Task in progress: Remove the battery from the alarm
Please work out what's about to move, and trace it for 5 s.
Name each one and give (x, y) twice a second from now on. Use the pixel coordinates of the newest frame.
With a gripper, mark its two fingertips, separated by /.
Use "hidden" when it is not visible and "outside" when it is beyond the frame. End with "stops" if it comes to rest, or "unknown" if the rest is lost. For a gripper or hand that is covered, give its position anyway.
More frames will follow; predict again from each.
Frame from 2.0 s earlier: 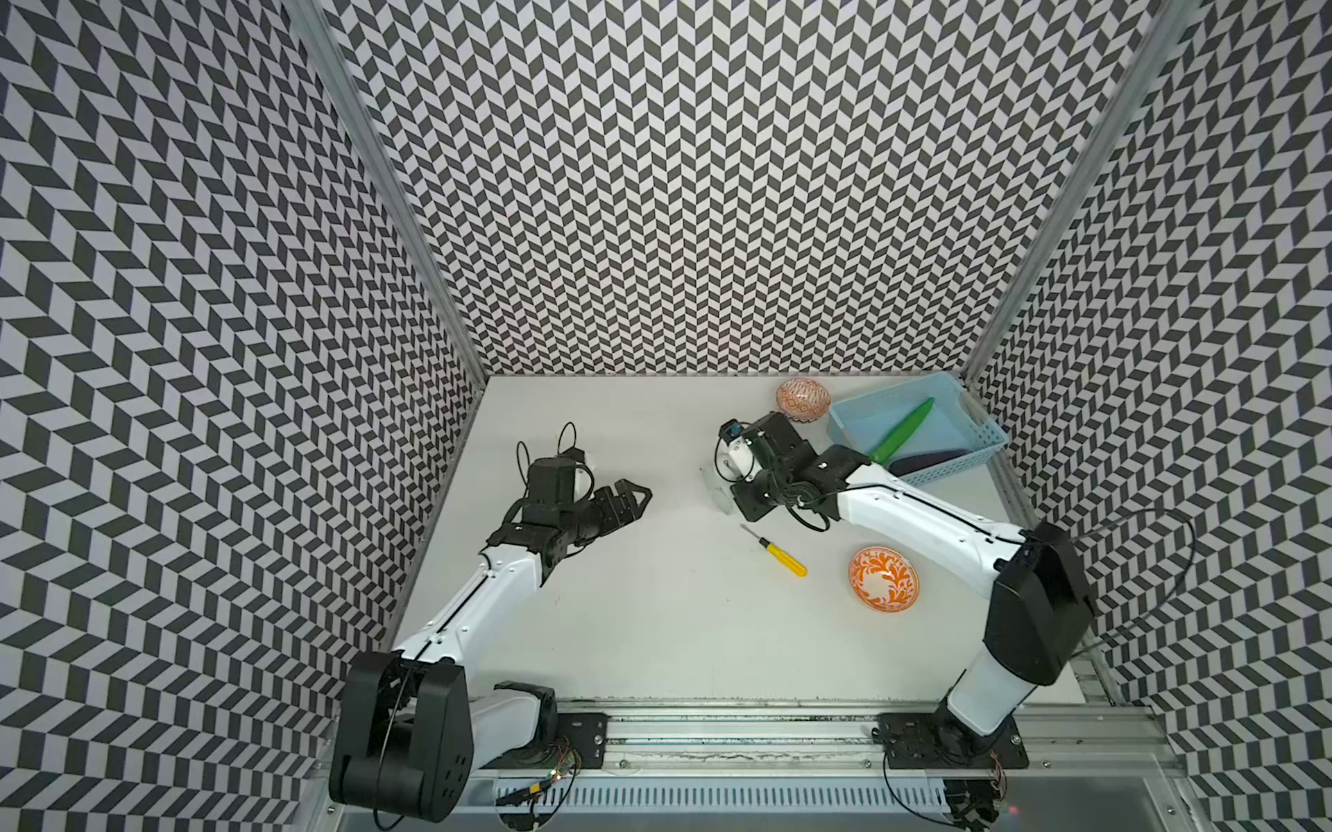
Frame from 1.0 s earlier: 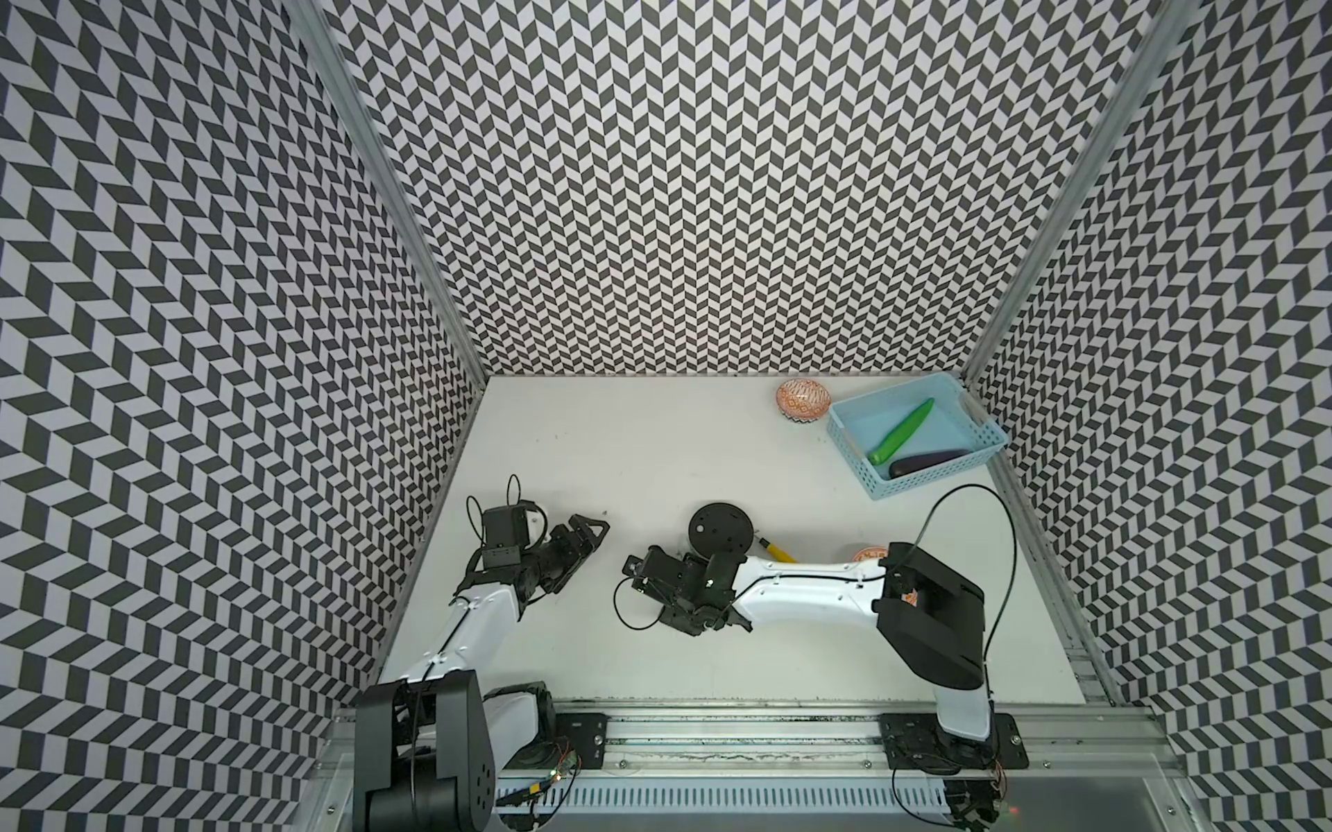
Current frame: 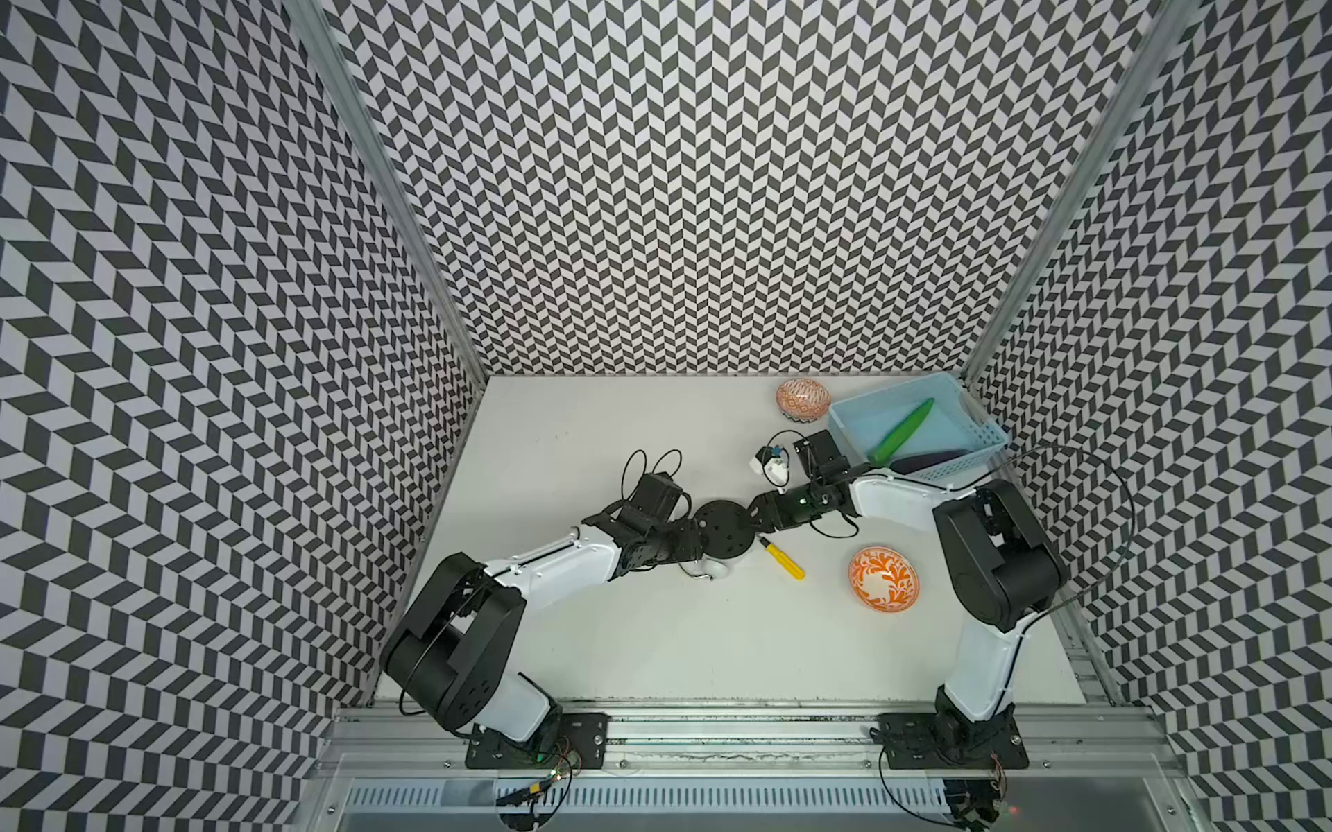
robot's left gripper: (673, 545)/(701, 540) (674, 526)/(694, 524) (666, 501)/(693, 501) (681, 519)/(712, 517) (682, 520)/(711, 520) (676, 521)/(717, 521) (681, 533)/(717, 532) stops
robot's right gripper: (739, 523)/(754, 520) (731, 571)/(745, 568) (735, 518)/(754, 514) (728, 505)/(743, 502) (737, 529)/(756, 526) (741, 516)/(761, 512) (749, 530)/(763, 527) (752, 520)/(762, 518) stops

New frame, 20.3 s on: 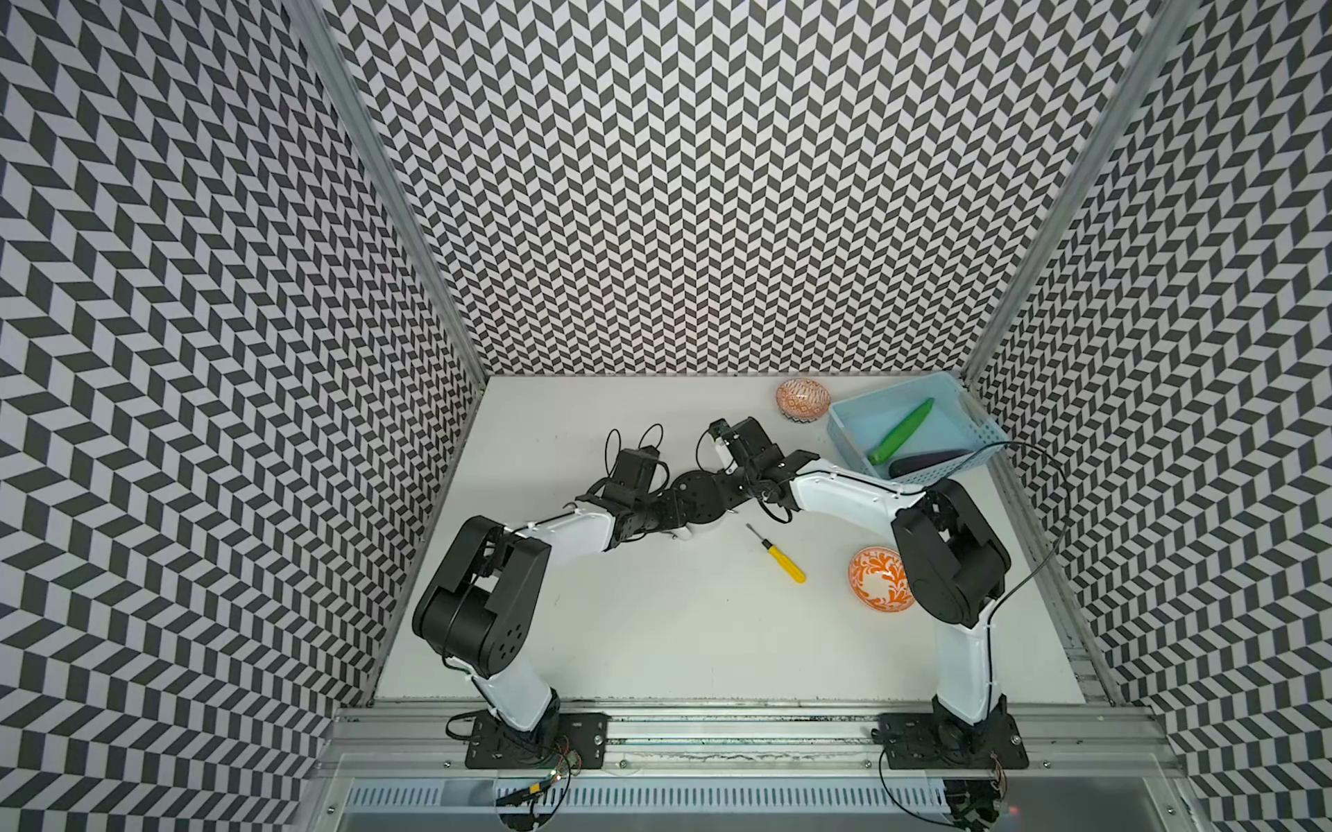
yellow-handled screwdriver: (778, 555) (778, 555) (778, 555) (778, 555) (773, 544) (759, 517) (750, 494) (744, 475) (742, 460) (758, 462) (767, 465)
small black battery cover: (706, 489) (597, 474) (604, 447) (607, 434) stops
robot's left gripper: (673, 515)/(689, 512) (672, 516)/(688, 513) (655, 515)/(685, 513) (613, 503)/(663, 492) (609, 522)/(651, 505) (671, 506)/(697, 500) (724, 477)/(739, 476) (720, 459)/(720, 459) (719, 430)/(719, 430) (725, 428)/(725, 427) (677, 446)/(690, 431)
robot's right gripper: (720, 495)/(726, 492) (719, 493)/(725, 491) (714, 496)/(731, 489) (774, 508)/(802, 499) (776, 567)/(797, 557) (766, 546)/(774, 543) (741, 518)/(746, 514) (746, 504)/(761, 493) (751, 478)/(753, 475) (747, 466)/(747, 466) (772, 461)/(775, 462)

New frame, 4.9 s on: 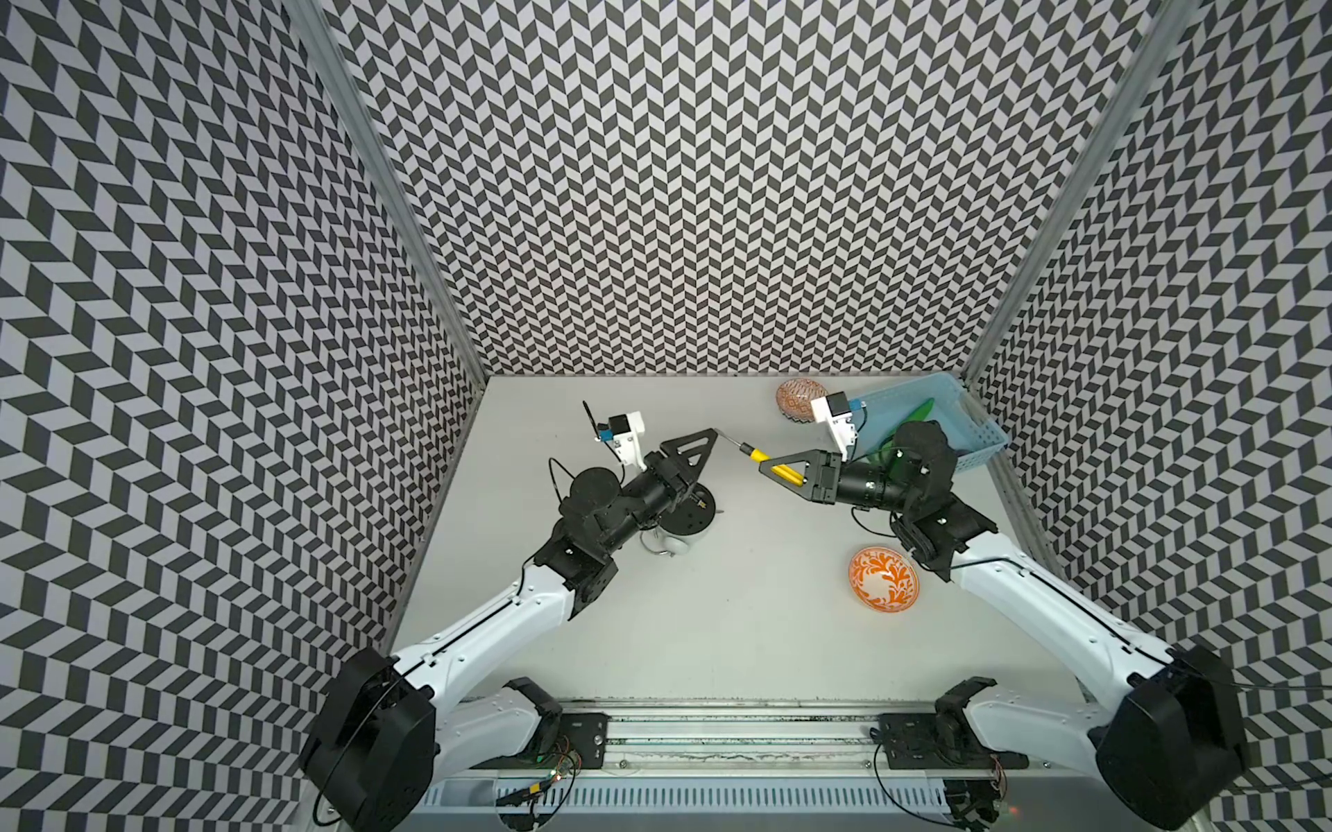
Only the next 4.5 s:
white alarm clock with black round back: (681, 514) (681, 514) (687, 520) (703, 539) (706, 539) (709, 539) (705, 537) (705, 533) (718, 528) (718, 528)
yellow-handled screwdriver: (766, 462) (770, 478) (753, 501) (758, 508) (756, 512) (757, 514) (747, 513) (741, 506) (770, 503) (812, 516)
robot's left gripper: (706, 445)/(712, 434) (657, 454)/(695, 457) (663, 499)/(687, 497) (669, 508)/(692, 505) (680, 523)/(694, 523) (685, 518)/(692, 519) (680, 511)/(684, 512) (686, 511)/(691, 512) (679, 501)/(703, 508) (706, 505)/(740, 510)
robot's right gripper: (762, 465)/(763, 466) (768, 483)/(774, 485) (750, 506)/(758, 508) (748, 518)/(757, 519) (743, 524)/(752, 525) (745, 526)/(754, 526) (747, 530)/(752, 531) (724, 506)/(726, 507) (778, 492)/(782, 492) (808, 520)/(815, 522)

